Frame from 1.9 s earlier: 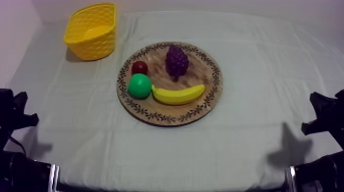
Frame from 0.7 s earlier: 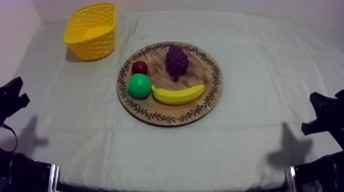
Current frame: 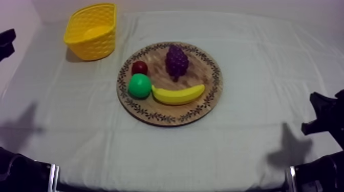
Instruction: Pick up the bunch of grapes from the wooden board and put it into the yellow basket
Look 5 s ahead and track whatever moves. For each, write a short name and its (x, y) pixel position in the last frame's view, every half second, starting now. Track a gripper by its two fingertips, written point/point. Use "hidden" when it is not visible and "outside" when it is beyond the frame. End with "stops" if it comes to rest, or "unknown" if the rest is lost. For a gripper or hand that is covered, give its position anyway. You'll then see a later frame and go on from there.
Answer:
robot's left gripper: (14, 36)/(14, 36) (28, 13)/(28, 13) outside outside outside outside outside (182, 11)/(182, 11) (180, 15)/(180, 15) (173, 26)/(173, 26) (171, 29)/(171, 29)

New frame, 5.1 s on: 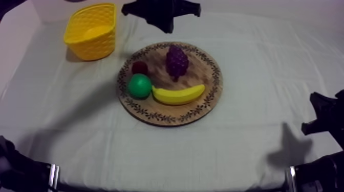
robot's left gripper: (169, 32)/(169, 32) (171, 34)/(171, 34) (161, 41)/(181, 39) (158, 42)/(190, 38) (158, 48)/(190, 46) (156, 55)/(186, 54) (159, 59)/(187, 58) (163, 62)/(190, 62) (163, 67)/(189, 67) stops

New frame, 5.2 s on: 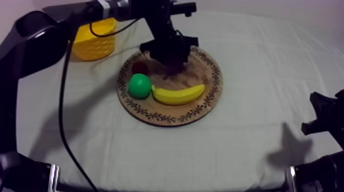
purple grape bunch: (175, 59) (161, 35) (135, 28) (95, 29) (72, 21) (75, 11) (84, 4) (88, 8) (89, 34) (89, 38) (90, 37)
robot's left gripper: (162, 62)/(185, 62) (149, 42)/(173, 44) (121, 39)/(145, 47) (83, 41)/(106, 46) (58, 30)/(80, 28) (68, 23)/(90, 19) (77, 9)/(97, 5) (82, 19)/(101, 15) (81, 19)/(105, 14) (78, 17)/(102, 12) (68, 19)/(83, 15)

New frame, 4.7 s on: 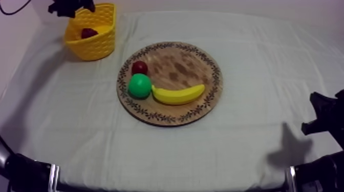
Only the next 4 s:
robot's left gripper: (75, 16)/(96, 11) (64, 24)/(76, 22) (56, 54)/(58, 54) (35, 86)/(35, 86) (31, 94)/(31, 94) (23, 93)/(23, 92) (28, 97)/(28, 97) (31, 96)/(31, 96) (31, 96)/(31, 96)

